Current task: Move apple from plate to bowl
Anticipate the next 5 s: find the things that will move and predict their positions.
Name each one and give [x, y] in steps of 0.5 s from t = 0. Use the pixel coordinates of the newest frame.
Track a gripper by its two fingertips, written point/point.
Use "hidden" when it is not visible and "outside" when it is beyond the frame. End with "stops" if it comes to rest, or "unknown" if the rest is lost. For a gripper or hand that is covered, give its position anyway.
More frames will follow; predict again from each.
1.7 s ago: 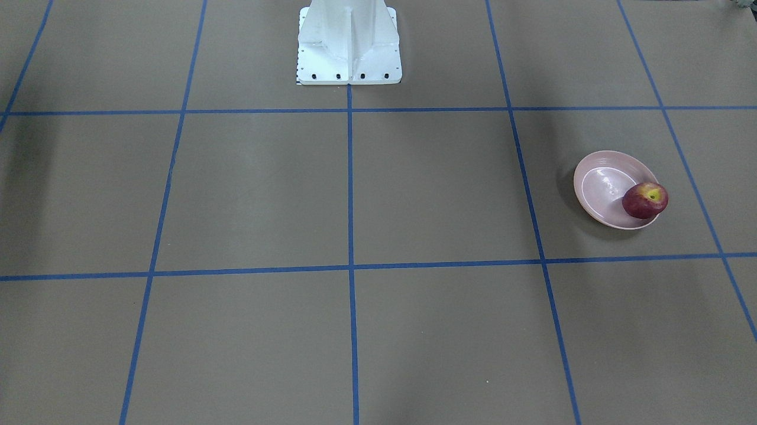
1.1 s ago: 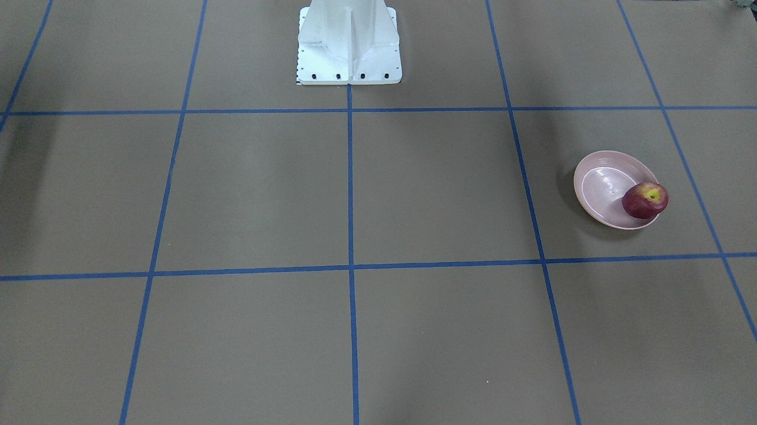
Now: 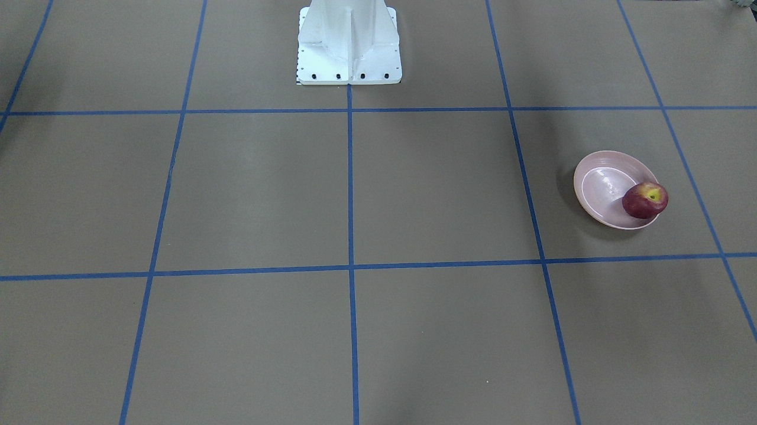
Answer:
small pink bowl: hidden hidden hidden hidden hidden hidden [294, 204] [330, 196] [356, 190] stops
robot's right gripper: outside outside outside outside outside [127, 226]/[125, 226] [280, 197]/[279, 196] [335, 184]/[334, 183] [330, 186]/[329, 185] [331, 189]/[317, 186] [320, 200]/[280, 194]

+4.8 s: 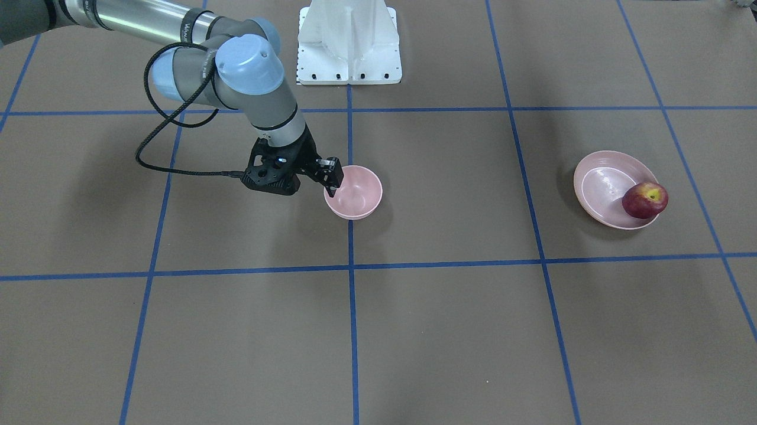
red apple: [645, 199] [645, 199] [645, 199] [645, 199] [645, 199] [644, 200] [643, 200] [642, 201] [596, 203] [530, 203] [417, 191]
robot's left gripper: outside outside outside/[750, 168] [728, 193]/[683, 182] [687, 200]/[644, 190] [674, 204]/[633, 193] [668, 204]/[628, 193] [660, 204]/[626, 194] [635, 201]/[600, 192] [542, 202]/[506, 197] [423, 179]/[386, 180]
robot's right gripper: [332, 194]/[298, 189] [264, 223]/[218, 218] [101, 253]/[47, 254] outside outside outside stops

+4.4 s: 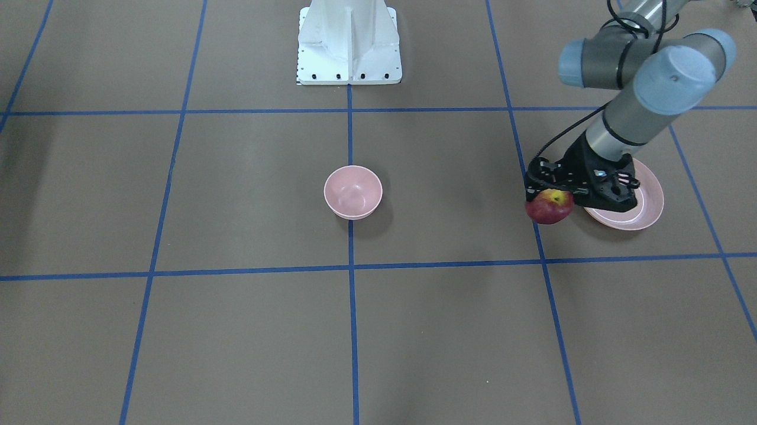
red apple: [549, 205] [437, 193] [361, 187] [356, 191] stops
robot's left gripper: [564, 203]/[528, 198] [441, 180]/[404, 179] [374, 177]/[338, 181] [370, 183]/[336, 186] [369, 187]/[334, 190] [374, 183]/[332, 186] [438, 159]/[394, 155] [581, 168]/[533, 159] outside/[705, 166] outside outside

